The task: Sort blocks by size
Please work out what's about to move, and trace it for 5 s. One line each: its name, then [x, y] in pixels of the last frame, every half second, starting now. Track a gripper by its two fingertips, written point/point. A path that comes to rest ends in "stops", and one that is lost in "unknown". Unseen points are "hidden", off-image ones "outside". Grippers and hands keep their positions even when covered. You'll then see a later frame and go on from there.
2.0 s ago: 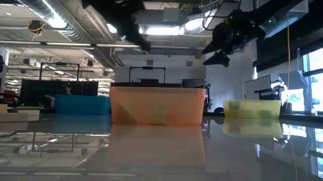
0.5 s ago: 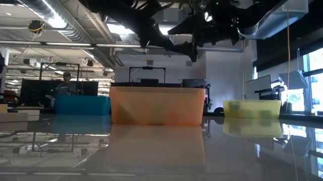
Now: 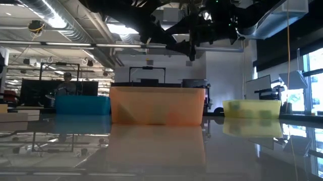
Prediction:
small blue cube: [171, 42] [169, 43] [192, 54] [217, 66] [248, 86] hidden hidden hidden hidden hidden hidden
robot's left gripper: [173, 40]/[174, 42] [173, 40]/[173, 43] [158, 50]/[159, 53] [149, 64]/[149, 66] [149, 68]/[150, 69] [151, 67]/[151, 67] [151, 67]/[150, 68] [142, 61]/[141, 60] [102, 77]/[98, 74] [45, 90]/[40, 90] [13, 99]/[5, 99]
robot's right gripper: [164, 34]/[166, 48] [164, 39]/[165, 46] [177, 39]/[178, 45] [217, 68]/[220, 70] [246, 88]/[250, 86] [246, 96]/[251, 94] [240, 92]/[250, 89] [212, 78]/[220, 79] [197, 70]/[204, 71] [197, 73]/[204, 76] [197, 73]/[203, 75]

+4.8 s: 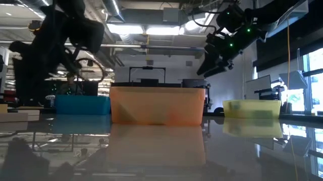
small orange cube: [3, 109] [2, 109] [10, 106] [47, 95] [91, 75] [142, 39] [153, 47] [158, 46] [164, 45] [175, 51] [196, 67]
robot's left gripper: [25, 96]/[18, 96] [10, 101]/[0, 102] outside [11, 110]/[3, 111] [95, 79]/[94, 78] [146, 41]/[146, 42] [157, 48]/[156, 50] [160, 45]/[160, 48] [162, 43]/[162, 45] [163, 39]/[162, 43] [135, 39]/[136, 38]
robot's right gripper: [198, 74]/[204, 77] [196, 72]/[203, 75] [196, 72]/[202, 75] [199, 76]/[205, 79] [190, 63]/[194, 67] [175, 41]/[175, 56] [161, 33]/[161, 51] [153, 38]/[156, 54] [153, 38]/[154, 49] [154, 42]/[155, 49] [175, 56]/[177, 60]

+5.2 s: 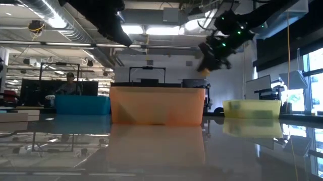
small orange cube: [204, 73] [232, 93] hidden hidden hidden hidden hidden hidden hidden hidden hidden
long pale pink block: [13, 117] [13, 117] [13, 117] [13, 117] [13, 117] [13, 117] [13, 117] [12, 117] [18, 113] [48, 94] [78, 75]
robot's left gripper: [130, 45]/[131, 44] [130, 47]/[132, 45] [130, 47]/[132, 45] [123, 53]/[122, 51] [113, 55]/[111, 48] [63, 61]/[62, 52] [10, 73]/[4, 64] [8, 94]/[5, 96] [7, 120]/[3, 124] [26, 110]/[25, 110] [88, 67]/[92, 66]
robot's right gripper: [197, 71]/[201, 73] [231, 95]/[236, 94] [226, 101]/[233, 101] [218, 82]/[228, 83] [197, 67]/[202, 70] [192, 58]/[195, 63] [188, 53]/[190, 60] [186, 68]/[188, 73] stops

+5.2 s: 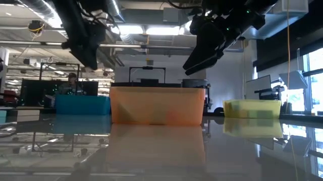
long pale pink block: [90, 67] [92, 82] [91, 93] hidden hidden hidden hidden hidden hidden hidden hidden
long beige block: [28, 113] [28, 113] [28, 113] [28, 113] [28, 113] [28, 113] [29, 113] [30, 113] [43, 114] stops
robot's left gripper: [92, 69]/[96, 69] [95, 81]/[99, 82] [91, 92]/[94, 94] [88, 95]/[94, 96] [75, 86]/[80, 88] [40, 92]/[43, 95] [27, 102]/[27, 103] [21, 110]/[21, 110] [28, 95]/[28, 95] [1, 102]/[1, 102] outside
robot's right gripper: [184, 68]/[187, 74] [182, 66]/[185, 72] [182, 66]/[185, 72] [182, 66]/[185, 72] [182, 66]/[185, 72] [182, 66]/[185, 72] [182, 65]/[185, 72] [182, 65]/[185, 72] [182, 65]/[185, 72] [180, 63]/[184, 71] [180, 63]/[184, 70]

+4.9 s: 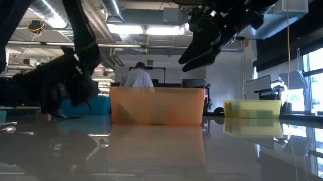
long light teal block: [2, 114] [13, 114] [31, 115] [31, 115] [31, 115] [30, 115] [32, 114] [49, 109] [99, 77] [97, 80] hidden
robot's left gripper: outside [12, 110]/[12, 110] [34, 93]/[34, 93] [55, 84]/[56, 84] [44, 82]/[55, 84] [34, 99]/[49, 102] [27, 119]/[43, 122] [48, 110]/[53, 111] [97, 79]/[102, 78] [94, 85]/[99, 85] [88, 91]/[96, 92]
robot's right gripper: [180, 63]/[184, 70] [179, 62]/[183, 70] [179, 62]/[182, 69] [185, 57]/[186, 60] [188, 63]/[189, 65] [188, 62]/[187, 63] [188, 60]/[185, 61] [192, 65]/[189, 66] [193, 68]/[193, 70] [191, 67]/[191, 68] [190, 65]/[190, 67]

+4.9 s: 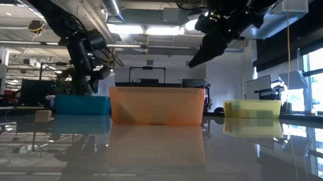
long beige block: [43, 114] [43, 114] [43, 114] [43, 114] [44, 111] [49, 111] [54, 109] [71, 101] [88, 92] hidden hidden
robot's left gripper: [89, 92]/[96, 92] [86, 80]/[96, 80] [57, 85]/[70, 86] [43, 100]/[58, 102] [45, 114]/[60, 116] [47, 116]/[57, 117] [60, 111]/[62, 111] [99, 79]/[101, 79] [94, 86]/[97, 87] [89, 90]/[95, 92] [102, 72]/[107, 72]
robot's right gripper: [190, 65]/[190, 67] [190, 65]/[190, 67] [190, 65]/[190, 67] [189, 64]/[189, 66] [187, 62]/[187, 64] [187, 62]/[187, 64] [187, 61]/[187, 63] [186, 61]/[187, 63] [186, 62]/[189, 65] [185, 68]/[189, 69] [174, 89]/[180, 89]

